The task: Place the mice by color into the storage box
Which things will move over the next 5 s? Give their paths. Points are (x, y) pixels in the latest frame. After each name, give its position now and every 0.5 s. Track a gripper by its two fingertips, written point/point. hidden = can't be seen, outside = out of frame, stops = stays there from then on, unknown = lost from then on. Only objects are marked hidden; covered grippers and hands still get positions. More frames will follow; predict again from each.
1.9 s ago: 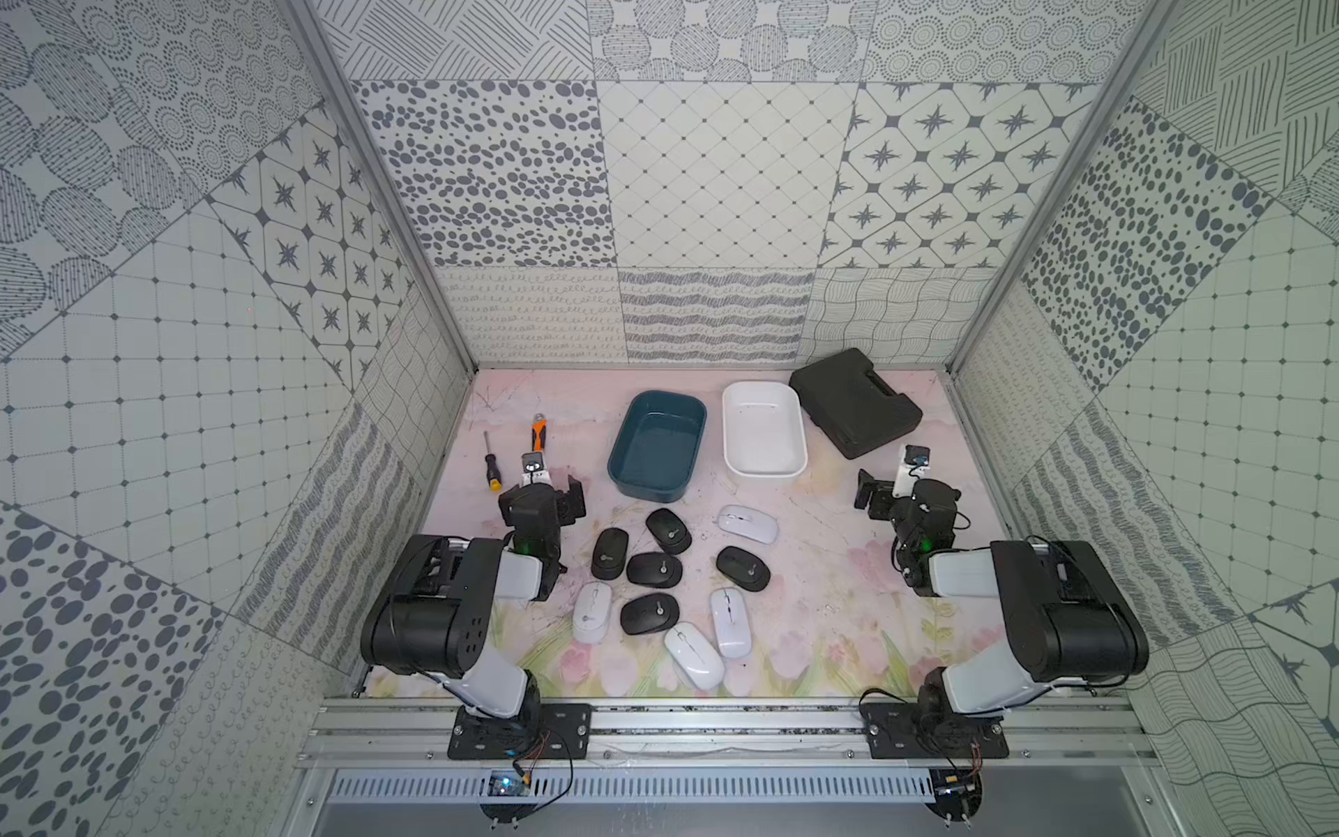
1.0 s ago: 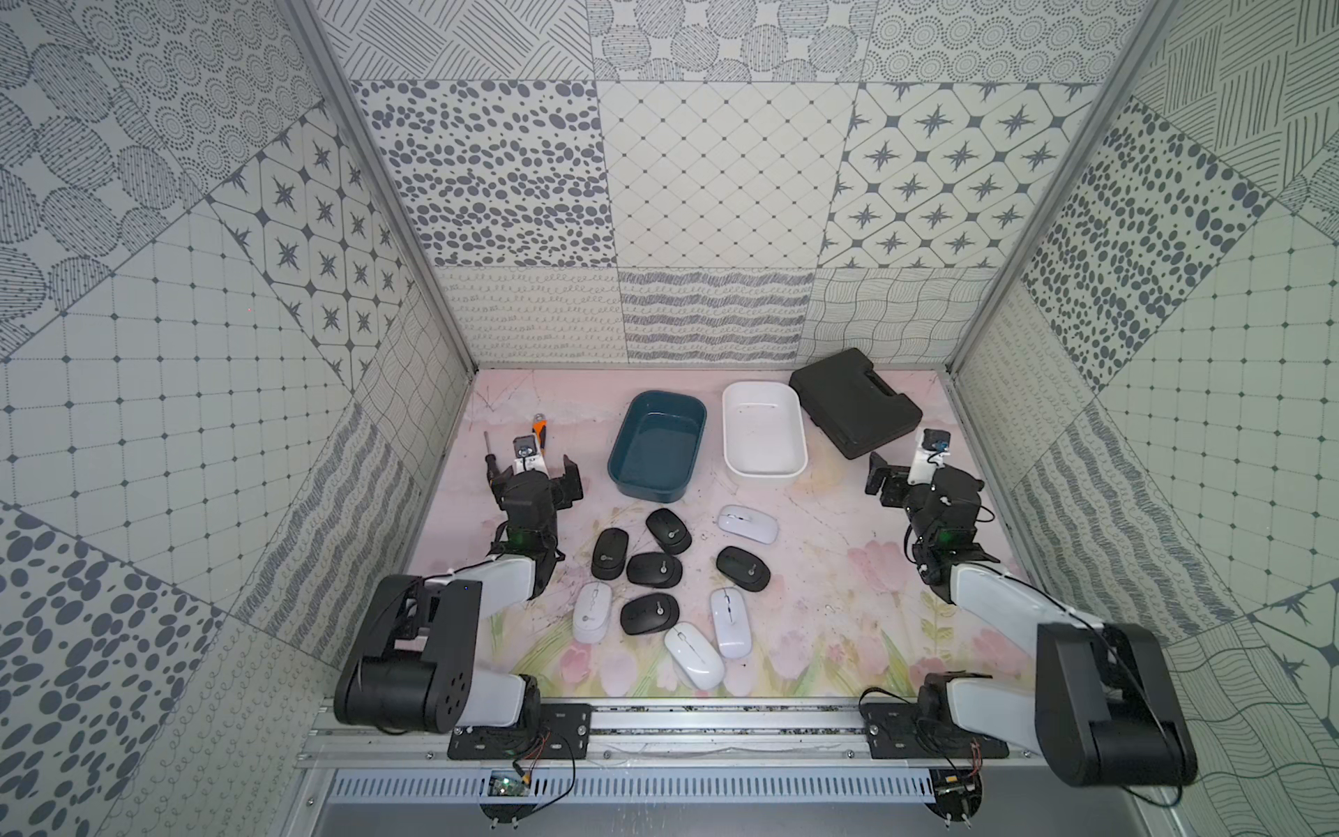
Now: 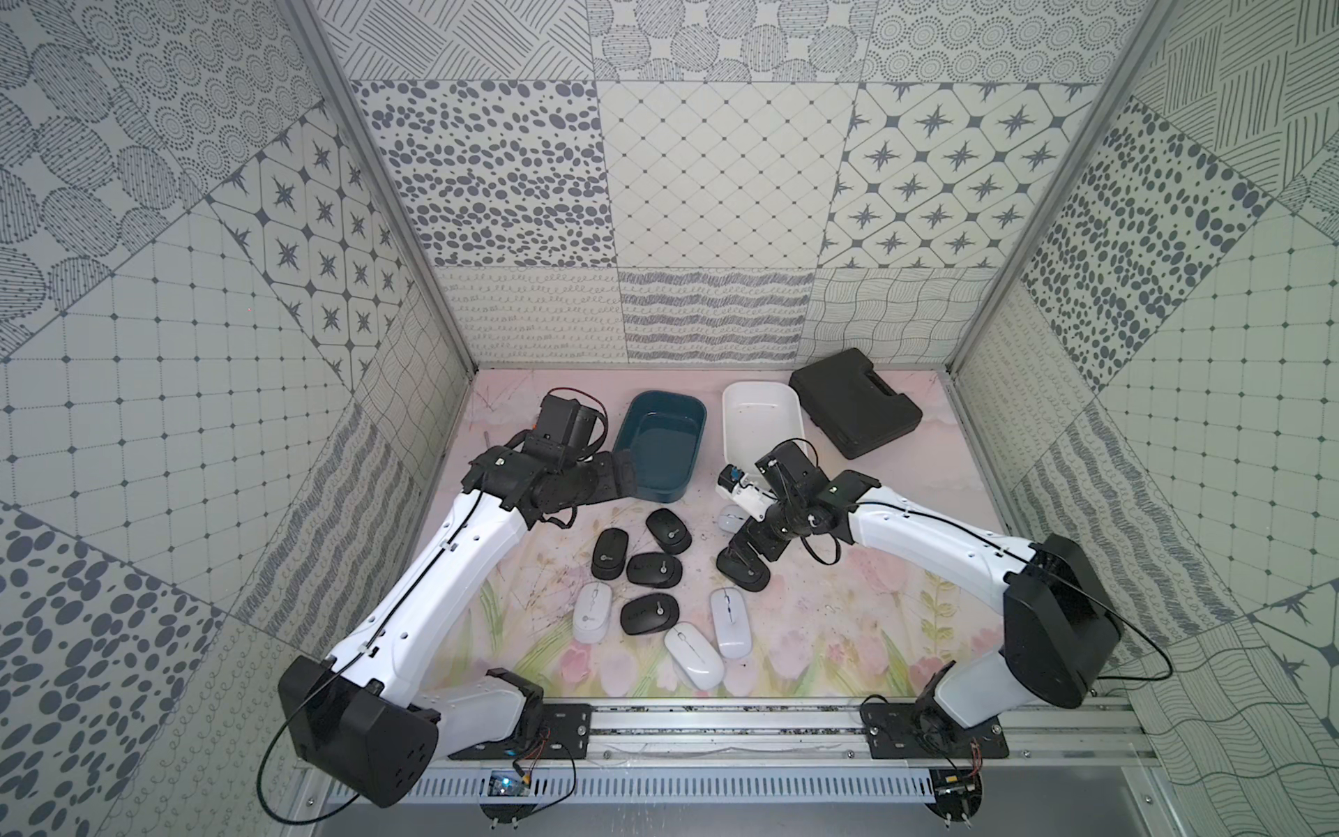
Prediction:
black mouse: (743, 567) (743, 567) (743, 567) (743, 567) (743, 567) (739, 567) (724, 516) (756, 437) (763, 434) (771, 448) (776, 454)
robot's left gripper: (577, 487)/(632, 475) (577, 517)/(634, 506) (576, 526)/(632, 515) (576, 531)/(632, 520) (576, 533)/(631, 522) (575, 536)/(630, 525) (575, 534)/(630, 522) (578, 529)/(632, 517) (581, 526)/(635, 514) (589, 525)/(642, 513) (600, 525)/(651, 514)
robot's right gripper: (729, 556)/(758, 518) (726, 567)/(756, 533) (729, 582)/(759, 551) (728, 583)/(756, 552) (730, 583)/(755, 558) (725, 579)/(749, 557) (707, 523)/(736, 507) (743, 437)/(775, 437) (754, 433)/(785, 436) (761, 445)/(791, 447) (762, 448)/(794, 450)

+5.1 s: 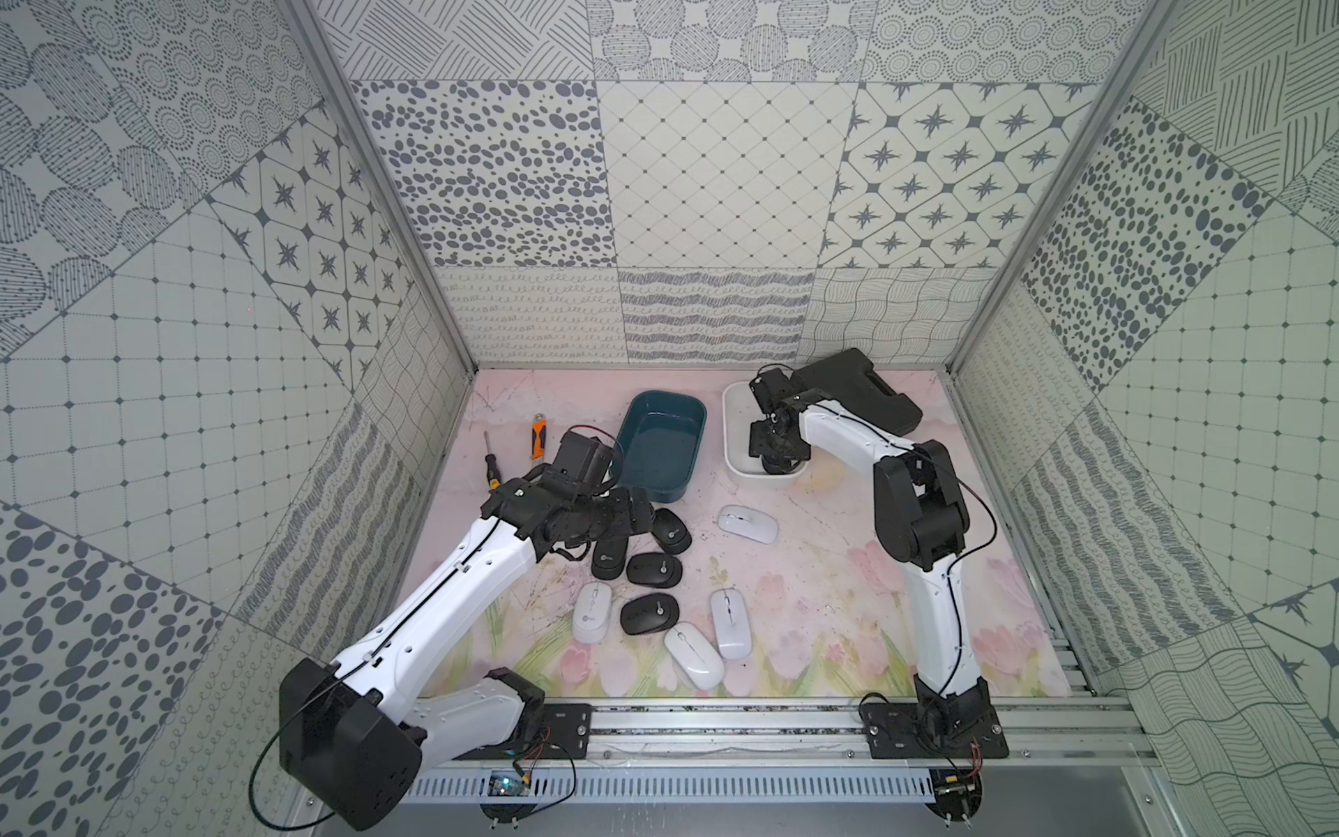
white mouse: (730, 621) (730, 621) (730, 621) (730, 621) (731, 622) (733, 623) (735, 617) (739, 571) (703, 521) (668, 470) (646, 442)
robot's left gripper: (600, 525)/(652, 514) (603, 525)/(654, 514) (634, 545)/(687, 538) (700, 599)/(754, 601) (706, 622)/(756, 624) (711, 624)/(752, 625) (718, 622)/(752, 624) (723, 571)/(758, 573) (665, 462)/(698, 461) (632, 422)/(661, 428) (637, 438)/(662, 449)
robot's right gripper: (760, 447)/(795, 450) (753, 440)/(793, 446) (744, 407)/(789, 415) (808, 440)/(857, 447) (817, 461)/(864, 468) (817, 468)/(863, 474) (814, 470)/(860, 476) (814, 468)/(860, 475) (814, 477)/(860, 484) (809, 490)/(855, 499) (804, 494)/(849, 502)

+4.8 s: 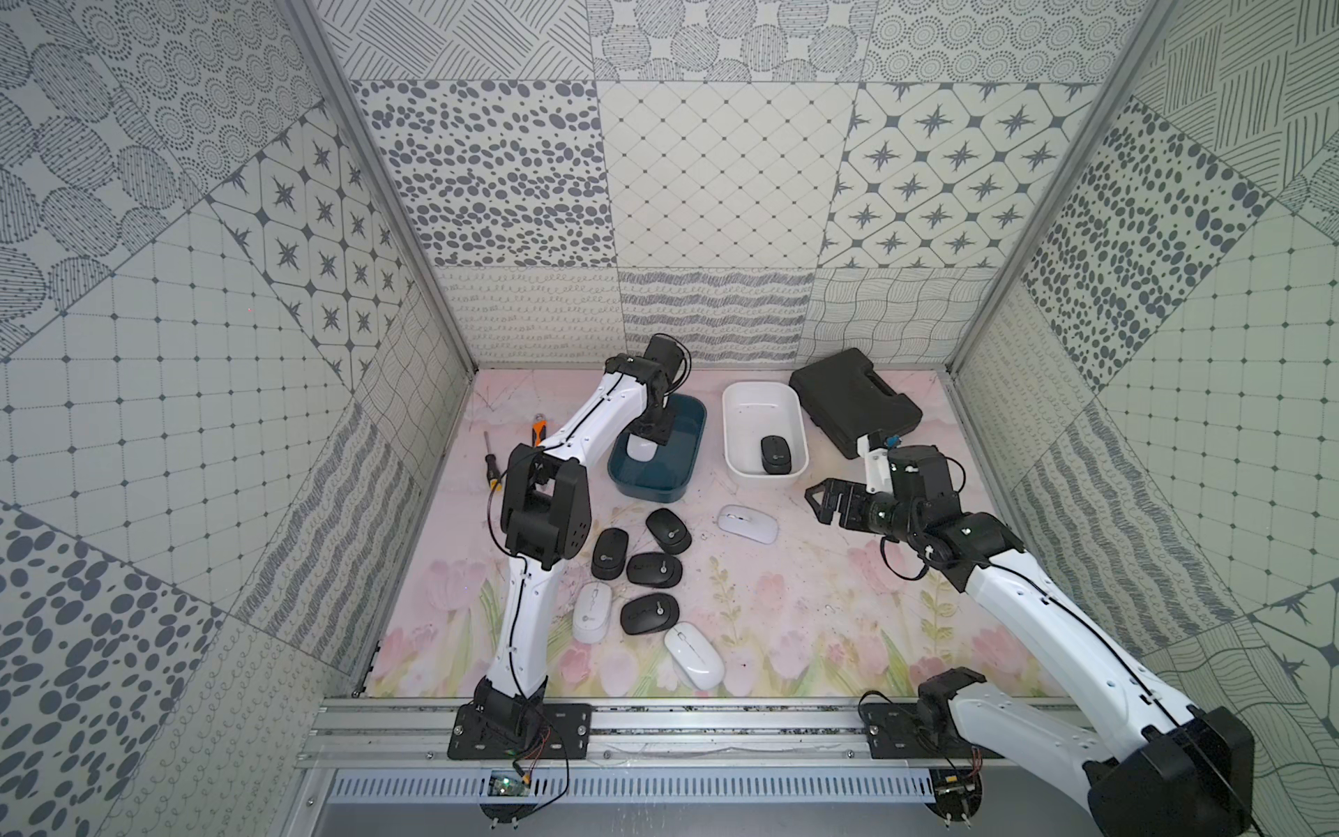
black mouse: (649, 613) (649, 613) (649, 613) (649, 613) (649, 613) (649, 613) (649, 613) (649, 613) (649, 612) (650, 603) (652, 571)
robot's left gripper: (636, 429)/(662, 438) (636, 447)/(660, 459) (629, 426)/(669, 443) (601, 394)/(654, 397) (542, 499)/(601, 482) (526, 519)/(585, 497) (522, 523)/(581, 501) (525, 526)/(584, 505) (525, 526)/(585, 506) (519, 520)/(580, 501) (513, 518)/(575, 498)
robot's right gripper: (808, 493)/(852, 501) (798, 497)/(841, 505) (785, 504)/(825, 508) (704, 586)/(735, 550) (655, 650)/(660, 591) (647, 657)/(643, 598) (645, 652)/(643, 594) (649, 641)/(649, 588) (645, 631)/(646, 591) (642, 620)/(647, 584) (624, 583)/(639, 549)

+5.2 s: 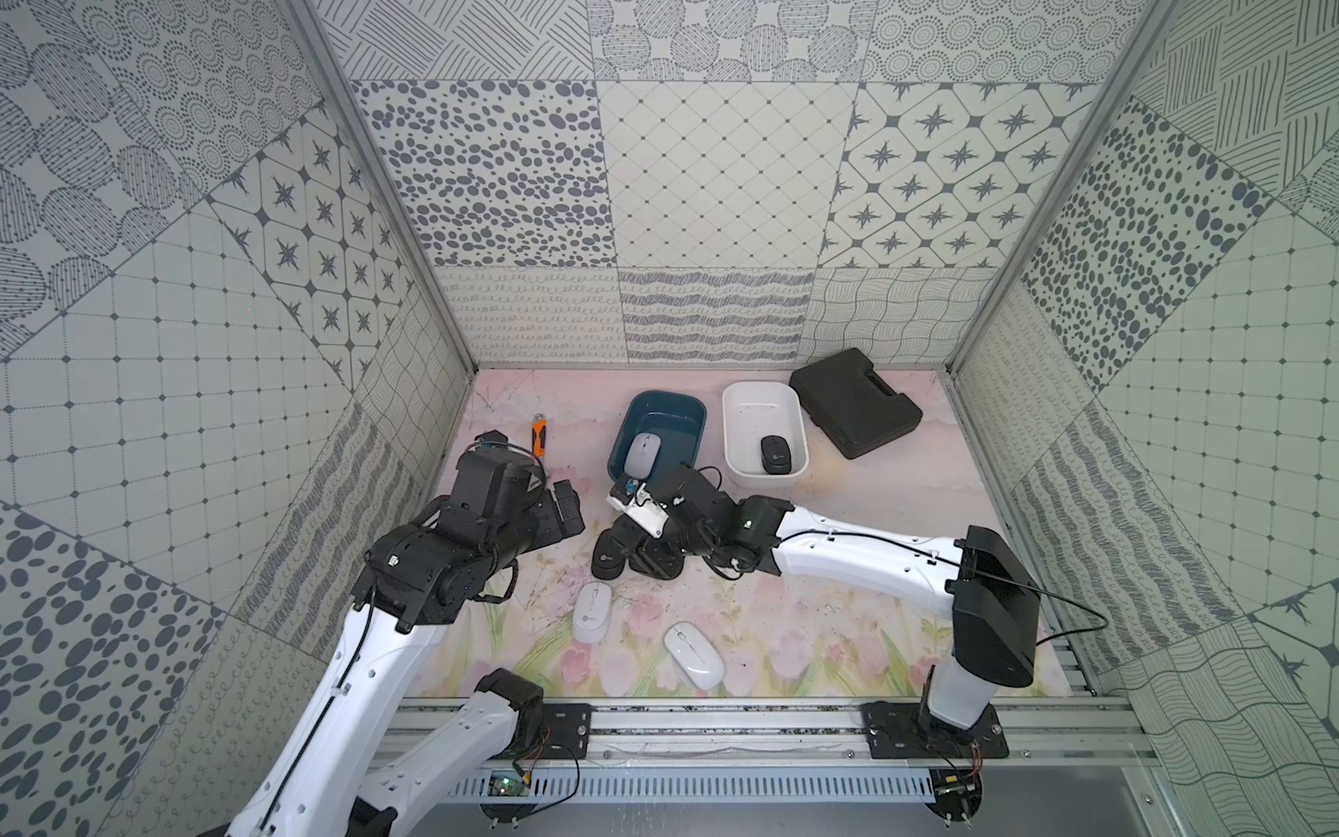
black mouse: (653, 552) (712, 453) (746, 428) (749, 442) (745, 450) stops
robot's left gripper: (513, 518)/(575, 498) (528, 519)/(589, 500) (546, 523)/(603, 505) (552, 527)/(608, 510) (555, 526)/(610, 509) (558, 526)/(613, 508) (572, 533)/(624, 514) (575, 564)/(627, 545) (568, 607)/(622, 594) (565, 622)/(619, 611) (578, 623)/(619, 614)
robot's right gripper: (626, 550)/(646, 519) (708, 437)/(738, 429) (738, 429)/(767, 430) (737, 440)/(765, 443) (734, 446)/(764, 450) (730, 441)/(765, 446) (723, 414)/(765, 422) (729, 410)/(770, 413) (735, 452)/(775, 451) (729, 534)/(762, 516) (729, 557)/(762, 534)

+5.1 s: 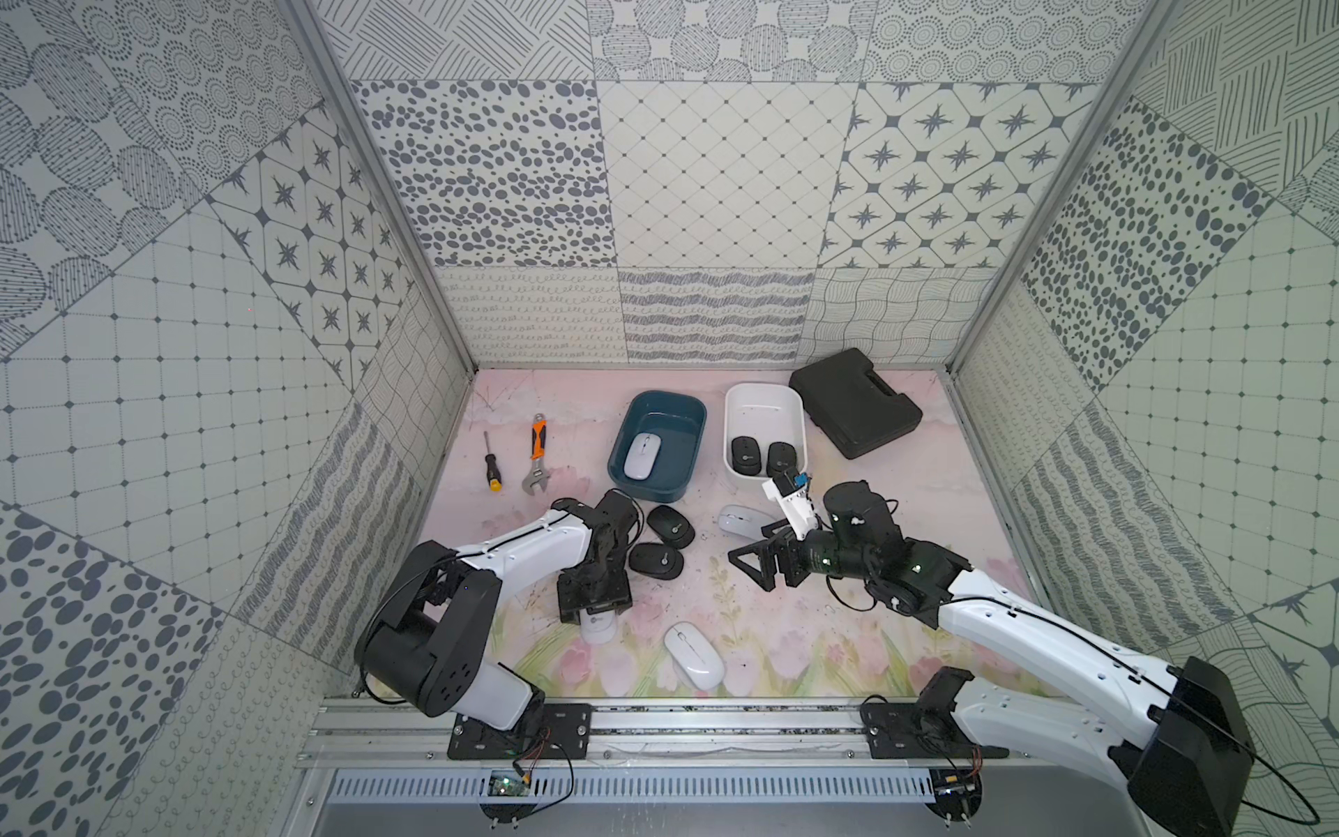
white mouse: (596, 611) (600, 609) (614, 568) (637, 500) (649, 451) (660, 439) (666, 447) (670, 461) stops
robot's left gripper: (580, 623)/(619, 613) (585, 620)/(620, 612) (598, 576)/(633, 568) (623, 506)/(658, 502) (636, 455)/(669, 457) (651, 436)/(680, 443) (654, 447)/(682, 455) (660, 459)/(687, 468) (660, 459)/(689, 469) (659, 453)/(693, 462) (650, 424)/(689, 425)

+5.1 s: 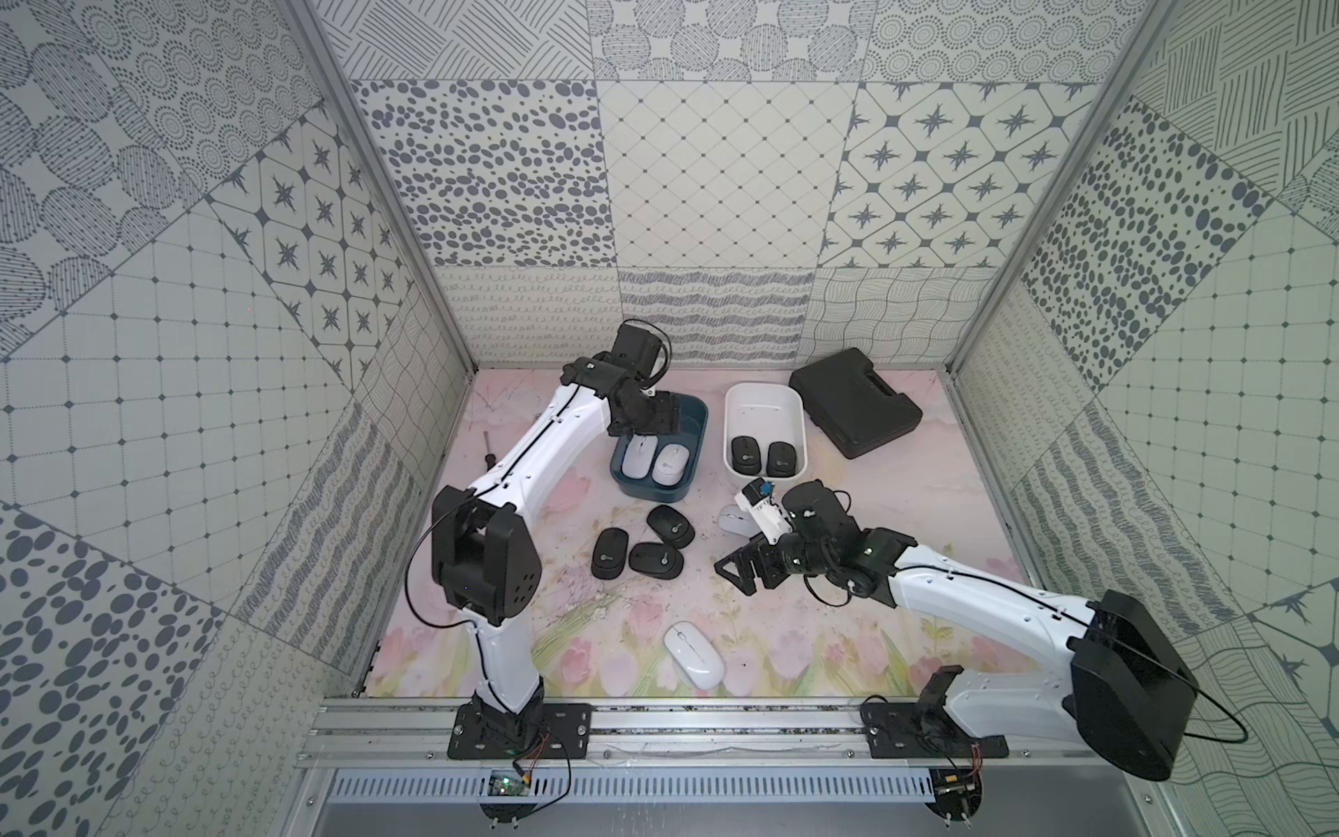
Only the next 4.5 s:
black mouse: (655, 561) (655, 561) (655, 561) (655, 561) (655, 561) (655, 561) (656, 561) (660, 555) (679, 516) (727, 442)
robot's left gripper: (639, 426)/(679, 425) (570, 501)/(617, 489) (540, 536)/(588, 517) stops
robot's right gripper: (716, 569)/(751, 544) (658, 573)/(686, 535) (638, 589)/(660, 543) (641, 590)/(662, 544) (644, 590)/(663, 549) (645, 582)/(661, 547) (648, 577)/(665, 548) (644, 564)/(664, 537) (653, 529)/(677, 504) (721, 442)/(752, 432)

